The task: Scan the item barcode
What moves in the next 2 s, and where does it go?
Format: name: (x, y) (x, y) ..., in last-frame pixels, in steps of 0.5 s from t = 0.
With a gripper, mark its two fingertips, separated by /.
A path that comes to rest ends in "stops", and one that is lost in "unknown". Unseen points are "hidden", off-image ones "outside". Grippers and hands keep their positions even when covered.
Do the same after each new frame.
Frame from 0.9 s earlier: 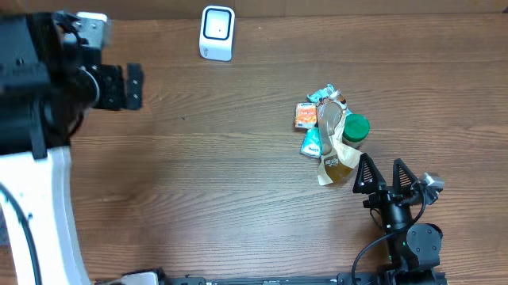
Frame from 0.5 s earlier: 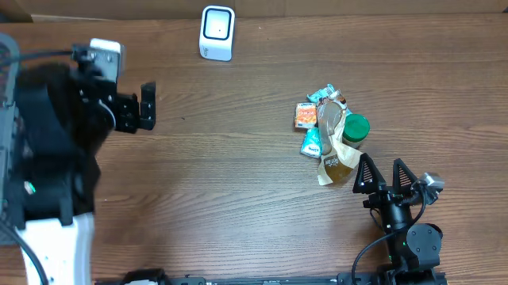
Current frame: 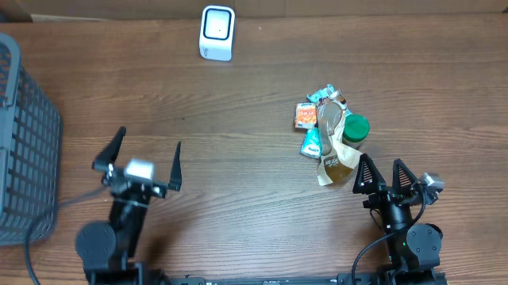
robot's left gripper: (125, 127)/(177, 141) (131, 158)/(177, 165) (132, 163)/(177, 169) stops

